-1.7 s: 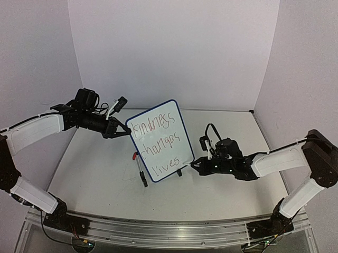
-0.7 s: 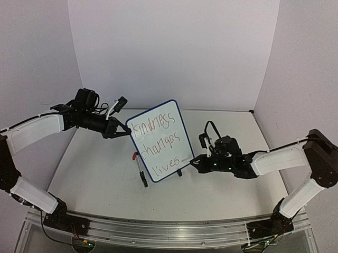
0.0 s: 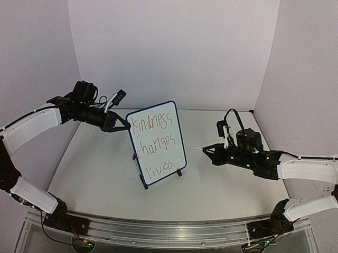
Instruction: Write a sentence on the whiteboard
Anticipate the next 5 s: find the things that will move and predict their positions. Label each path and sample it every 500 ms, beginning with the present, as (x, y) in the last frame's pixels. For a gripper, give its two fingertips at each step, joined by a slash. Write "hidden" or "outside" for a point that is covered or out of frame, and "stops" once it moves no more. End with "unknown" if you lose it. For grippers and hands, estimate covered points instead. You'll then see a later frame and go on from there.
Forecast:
white marker pen: (207, 150) (209, 151) (209, 152) (209, 153) (209, 154) (208, 154) (208, 153) (210, 152) (215, 151) (219, 150) (220, 149)
left gripper: (130, 126)/(129, 124) (128, 124)/(127, 122) (127, 126)/(126, 124) (126, 130)/(125, 128) (126, 134)/(125, 132) (125, 140)/(124, 138) (124, 141)/(123, 139) (118, 142)/(115, 139) (125, 150)/(122, 147) (131, 155)/(128, 152) (135, 157)/(134, 152)
right gripper: (202, 150)/(203, 148) (204, 152)/(205, 150) (204, 153)/(205, 150) (204, 154)/(205, 151) (204, 154)/(205, 152) (203, 154)/(204, 152) (203, 154)/(204, 151) (205, 152)/(206, 150) (211, 151)/(212, 149) (214, 150)/(215, 148) (215, 149)/(217, 147)

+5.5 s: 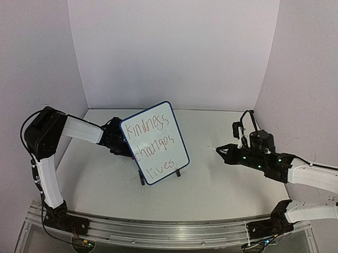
white marker pen: (220, 150) (220, 151) (221, 151) (221, 151) (221, 152) (212, 152) (183, 140) (151, 126) (144, 123) (141, 121) (140, 120)
red marker cap: (134, 157) hidden hidden hidden hidden (101, 136) (109, 119) (121, 96) (127, 94) (129, 95) (130, 98)
left gripper: (135, 157)/(134, 154) (129, 156)/(127, 154) (125, 156)/(123, 154) (124, 156)/(122, 154) (120, 156)/(119, 154) (107, 146)/(104, 144) (112, 121)/(109, 119) (123, 97)/(121, 96) (129, 95)/(127, 93) (131, 96)/(129, 95) (132, 99)/(130, 97)
right gripper: (216, 150)/(217, 148) (216, 151)/(217, 148) (216, 151)/(218, 149) (217, 152)/(218, 149) (216, 152)/(218, 150) (208, 152)/(209, 150) (178, 140)/(180, 137) (146, 124)/(149, 121) (139, 121)/(143, 118) (137, 118)/(140, 116) (136, 117)/(139, 115)

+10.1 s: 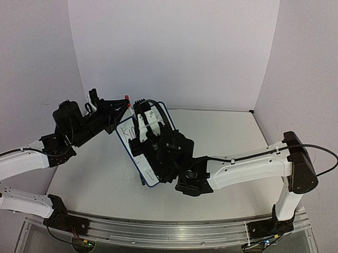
white marker pen: (136, 119) (135, 119) (133, 118) (129, 116) (127, 113) (127, 111) (133, 112) (143, 112) (175, 102) (188, 105) (187, 112)
red marker cap: (128, 101) (128, 101) (128, 102) (126, 101) (124, 99) (124, 98) (130, 97) (139, 97) (166, 86) (172, 91) (167, 103)
left gripper: (129, 102)/(127, 100) (129, 102)/(127, 100) (130, 102)/(128, 101) (128, 102)/(125, 100) (125, 100)/(123, 98) (125, 98)/(123, 96) (128, 104)/(128, 98) (131, 112)/(134, 101) (129, 107)/(136, 96) (140, 107)/(144, 99) (148, 112)/(149, 105)
right gripper: (133, 116)/(136, 114) (132, 116)/(135, 115) (130, 115)/(134, 114) (126, 113)/(130, 112) (124, 111)/(128, 110) (124, 109)/(128, 108) (131, 109)/(134, 108) (139, 109)/(143, 108) (170, 98)/(174, 96) (182, 102)/(184, 99) (181, 111)/(183, 107)

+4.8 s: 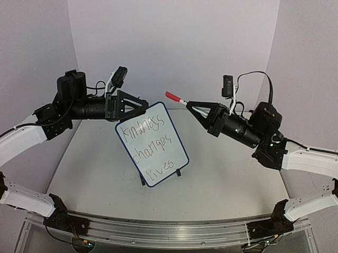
white marker pen: (193, 108) (179, 118) (173, 120) (171, 119) (169, 117) (164, 112) (164, 112) (198, 121) (209, 144) (203, 156) (202, 157)
red marker cap: (173, 97) (158, 111) (153, 115) (151, 114) (149, 112) (145, 107) (145, 106) (186, 117) (202, 140) (199, 147) (198, 147)
left gripper: (146, 111)/(148, 103) (151, 113)/(150, 106) (152, 118)/(152, 112) (154, 116)/(153, 113) (151, 114)/(151, 110) (148, 110)/(148, 106) (155, 117)/(153, 113) (128, 110)/(124, 108) (107, 110)/(100, 109) (99, 122)/(91, 123) (88, 141)/(80, 143)
right gripper: (186, 106)/(188, 103) (173, 118)/(174, 114) (167, 120)/(168, 116) (166, 119)/(166, 115) (163, 117)/(164, 113) (158, 112)/(159, 109) (158, 112)/(159, 108) (193, 121)/(194, 118) (205, 139)/(208, 136) (213, 136)/(220, 133) (242, 130)/(250, 128)

